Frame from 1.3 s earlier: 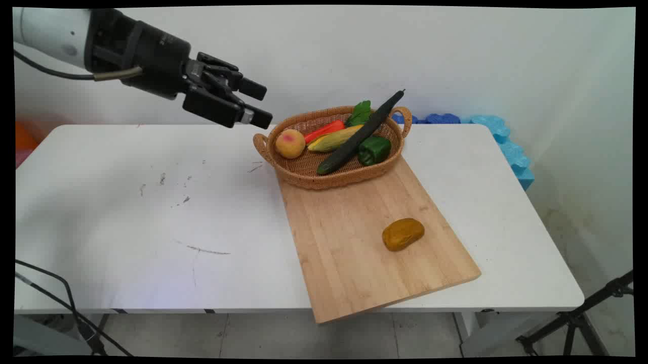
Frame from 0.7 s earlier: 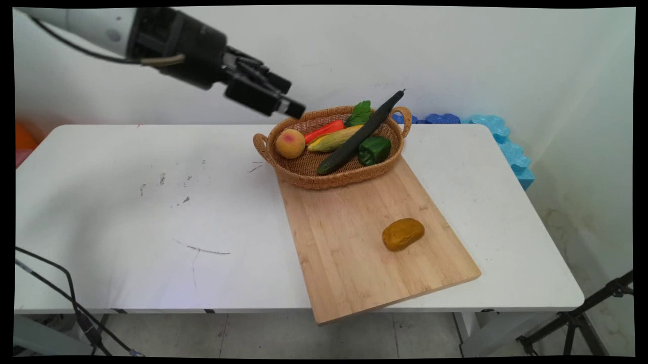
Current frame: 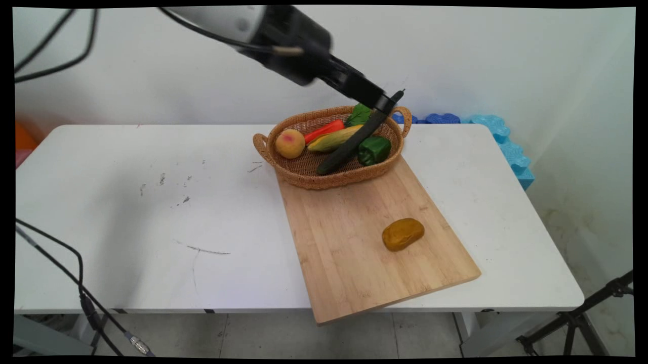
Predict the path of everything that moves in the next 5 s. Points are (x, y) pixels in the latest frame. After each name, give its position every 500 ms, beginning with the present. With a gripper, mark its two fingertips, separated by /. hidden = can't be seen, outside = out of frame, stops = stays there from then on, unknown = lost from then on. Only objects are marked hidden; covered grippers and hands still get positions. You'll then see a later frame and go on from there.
brown potato: (403, 234) (403, 234) (403, 234) (403, 234) (402, 233) (402, 229) (403, 210) (391, 165) (359, 137) (330, 138) (308, 146)
robot gripper: (391, 107)/(382, 95) (423, 162)/(414, 150) (435, 206)/(426, 194) (429, 230)/(419, 216) (422, 236)/(412, 222) (418, 232)/(408, 218) (417, 212)/(409, 200) (404, 164)/(396, 154) (370, 135)/(364, 126) (340, 136)/(335, 127) (318, 145)/(313, 135)

